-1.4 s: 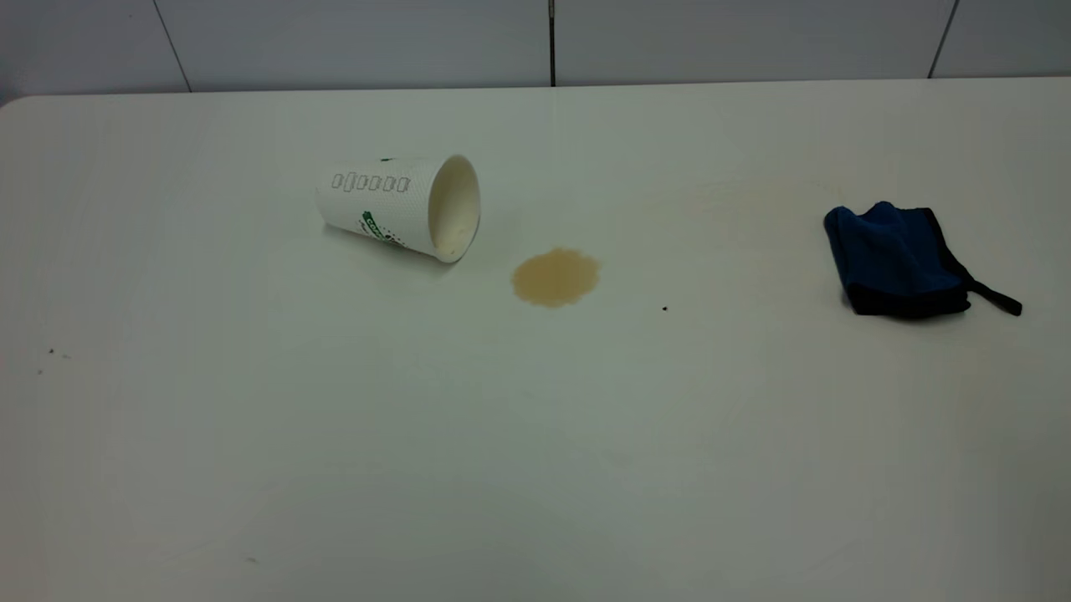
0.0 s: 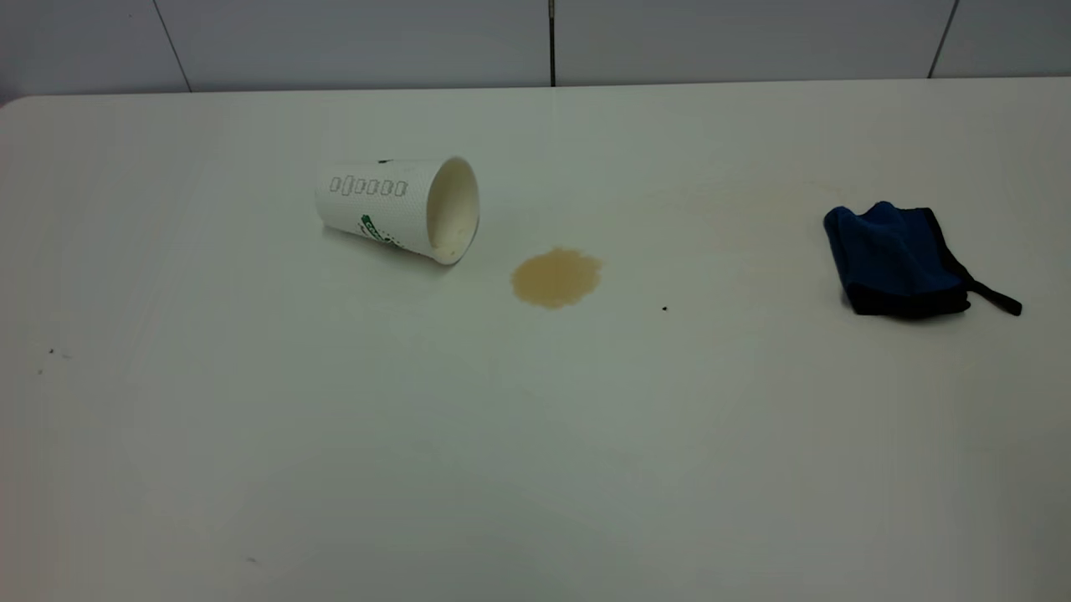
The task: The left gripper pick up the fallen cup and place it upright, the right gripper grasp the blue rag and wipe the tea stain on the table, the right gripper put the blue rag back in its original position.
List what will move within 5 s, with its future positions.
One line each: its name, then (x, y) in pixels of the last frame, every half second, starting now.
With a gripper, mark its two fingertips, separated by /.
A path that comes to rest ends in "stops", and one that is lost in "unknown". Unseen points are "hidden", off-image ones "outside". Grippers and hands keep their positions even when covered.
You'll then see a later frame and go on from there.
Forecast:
white paper cup: (400, 207) (400, 207) (400, 207) (400, 207) (400, 207) (400, 207) (400, 207) (400, 207) (399, 207) (392, 206) (381, 195)
robot's left gripper: outside outside outside outside outside outside (280, 4)/(355, 68) (404, 100)/(467, 172) (420, 101)/(473, 171) (387, 123)/(440, 187) (382, 140)/(401, 161)

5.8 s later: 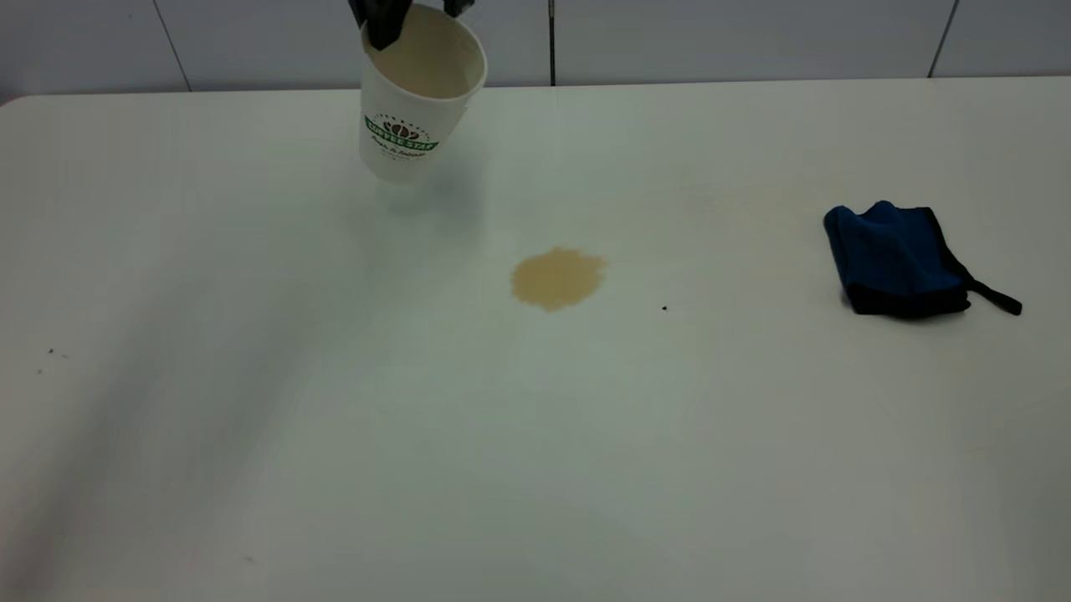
white paper cup: (417, 92) (415, 135) (420, 157) (425, 179) stops
robot's left gripper: (381, 38)/(381, 38) (376, 90)/(376, 90) (390, 133)/(394, 133) (366, 99)/(424, 101) outside outside outside outside outside outside outside

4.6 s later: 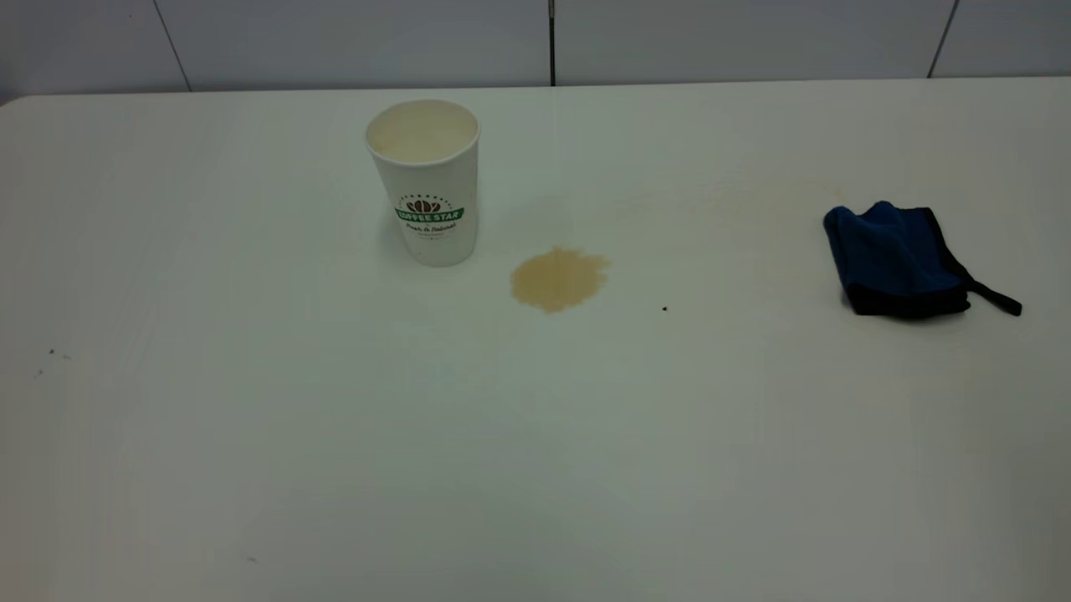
robot's right gripper: outside outside outside outside outside outside outside (982, 90)/outside (896, 184)/(974, 185) (883, 236)/(947, 226) (878, 259)/(902, 253)

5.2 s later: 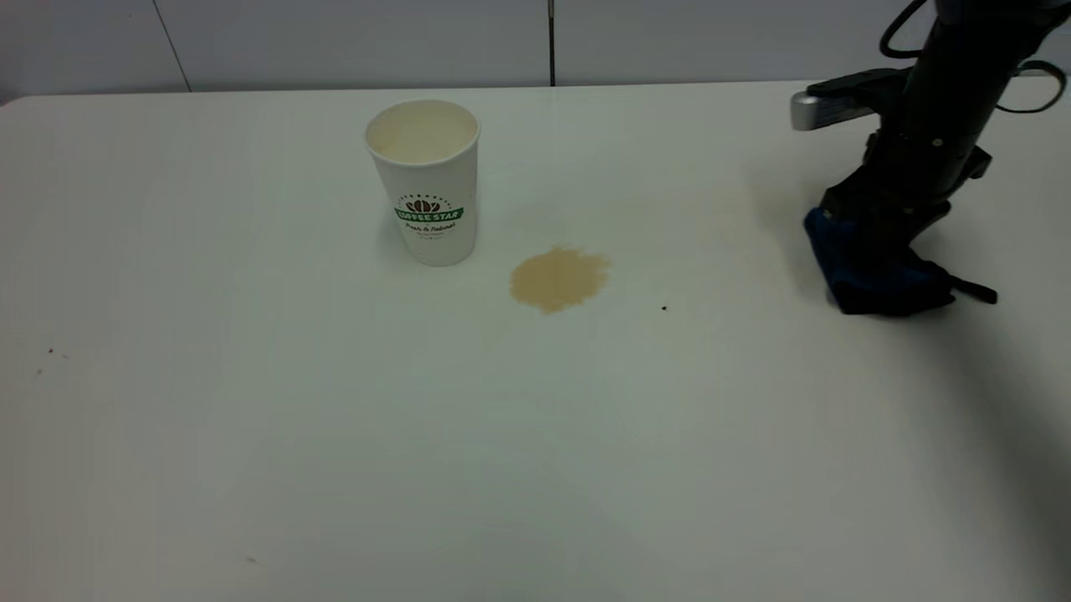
blue rag: (879, 264) (641, 336) (569, 335) (533, 317) (547, 286) (558, 240) (697, 227) (696, 245) (601, 283) (740, 257) (856, 236)
robot's right gripper: (860, 258)/(865, 256) (630, 315)/(634, 312) (498, 356)/(502, 352) (520, 300)/(524, 296) (536, 272)/(540, 268) (545, 227)/(550, 223) (691, 207)/(698, 204) (708, 231)/(715, 228) (566, 276)/(574, 271) (757, 242)/(776, 235) (845, 231)/(902, 218)

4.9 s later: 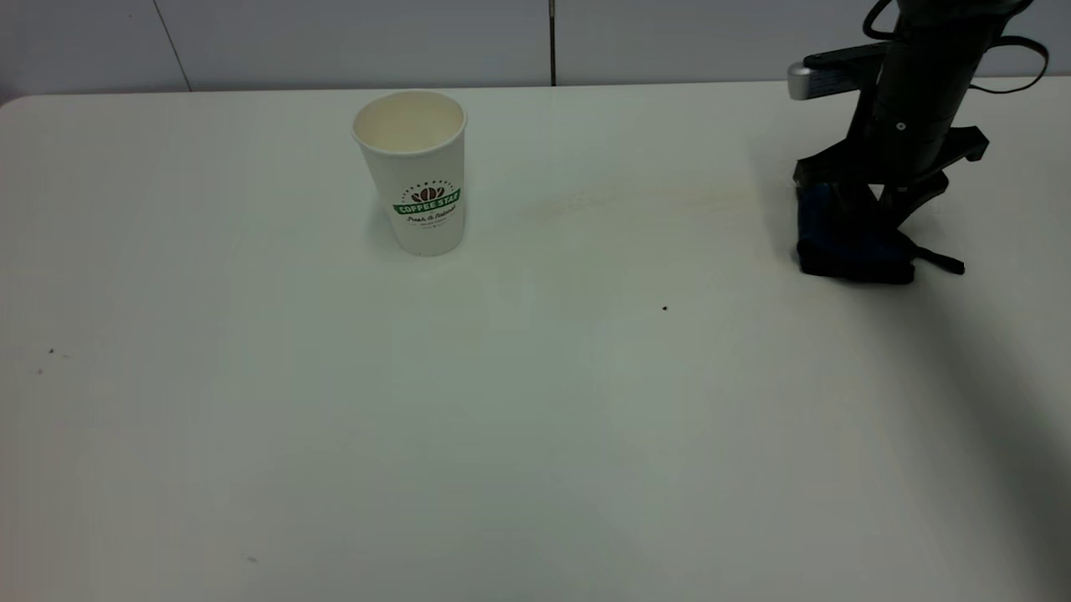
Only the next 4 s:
robot's right gripper: (846, 232)/(887, 223) (872, 139)/(955, 124) outside outside outside outside outside outside outside

